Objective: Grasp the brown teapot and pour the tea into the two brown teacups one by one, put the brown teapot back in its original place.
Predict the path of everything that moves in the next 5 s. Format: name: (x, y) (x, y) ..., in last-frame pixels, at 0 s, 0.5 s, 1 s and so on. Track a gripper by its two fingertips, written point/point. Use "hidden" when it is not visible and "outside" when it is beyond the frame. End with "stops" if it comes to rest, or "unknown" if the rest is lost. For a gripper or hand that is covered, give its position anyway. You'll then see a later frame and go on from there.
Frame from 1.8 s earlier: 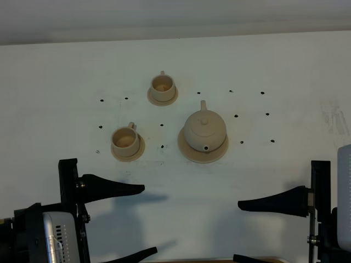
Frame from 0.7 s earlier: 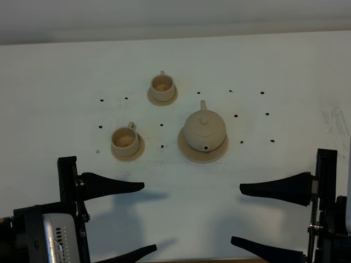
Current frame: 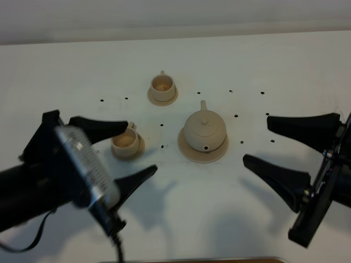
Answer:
left gripper: (128, 124)/(157, 167) (101, 91)/(138, 124) outside outside (3, 71)/(29, 76) (25, 72)/(54, 81) (63, 111)/(82, 128) outside outside outside outside
right gripper: (268, 122)/(243, 159) (287, 98)/(257, 124) (291, 90)/(261, 114) (296, 82)/(265, 103) (298, 78)/(267, 98) (297, 79)/(266, 98) (297, 79)/(265, 98) (292, 80)/(261, 99) (288, 81)/(258, 101) (282, 86)/(253, 106) (270, 97)/(244, 116)

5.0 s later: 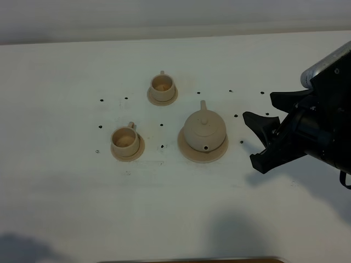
right gripper: (270, 96)/(244, 115) (266, 111)/(241, 128) (259, 110)/(234, 128) (252, 106)/(228, 124) (252, 89)/(227, 106) (262, 76)/(236, 92) (253, 63)/(228, 78) (246, 68)/(223, 80) (239, 72)/(217, 82) (234, 69)/(212, 76) (233, 66)/(211, 72)

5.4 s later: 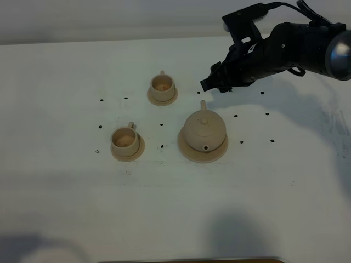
large brown saucer: (203, 142) (203, 142) (203, 142) (203, 142) (203, 142) (203, 142) (203, 141) (202, 138) (201, 135) (201, 133) (201, 132)
right gripper: (238, 75)/(216, 81) (235, 79)/(212, 84) (232, 86)/(208, 87) (229, 92)/(205, 93) (228, 98)/(204, 100) (226, 102)/(202, 105) (227, 103)/(203, 107) (232, 103)/(209, 107) (238, 102)/(215, 107) (243, 101)/(221, 107) (248, 100)/(226, 107)

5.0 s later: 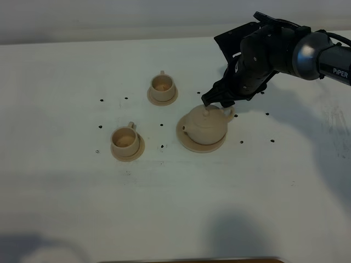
right gripper: (248, 100)/(227, 107) (254, 98)/(232, 106) (259, 100)/(237, 108) (257, 97)/(235, 105) (255, 95)/(233, 104) (255, 98)/(233, 107) (255, 101)/(233, 110) (257, 104)/(236, 114) (260, 108)/(239, 119) (262, 114)/(242, 125) (264, 120)/(244, 131)

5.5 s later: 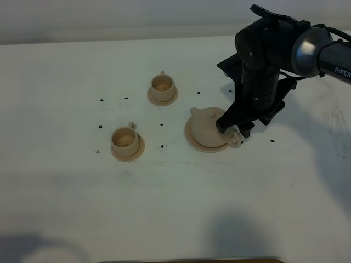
right gripper: (267, 125)/(246, 138) (255, 132)/(237, 145) (255, 134)/(236, 147) (258, 130)/(238, 143) (247, 125)/(227, 135) (240, 129)/(219, 139) (238, 135)/(217, 145) (237, 140)/(215, 149) (237, 141)/(216, 151) (234, 143)/(219, 151) (232, 144)/(222, 149)

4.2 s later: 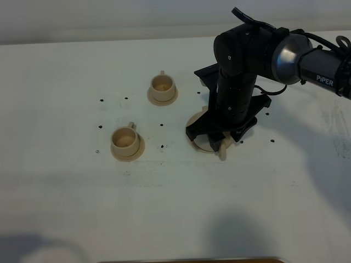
brown teapot: (213, 131) (213, 131) (211, 130) (209, 128) (206, 118) (205, 99) (195, 81) (195, 84) (195, 88) (192, 82) (191, 80)
right gripper: (237, 142)/(216, 151) (233, 144)/(221, 150) (231, 145)/(223, 149) (228, 141)/(221, 144) (227, 131)/(220, 135) (225, 113)/(219, 116) (215, 97)/(210, 100) (215, 97)/(209, 100) (215, 99)/(209, 102) (212, 93)/(207, 96) (212, 91)/(206, 94)

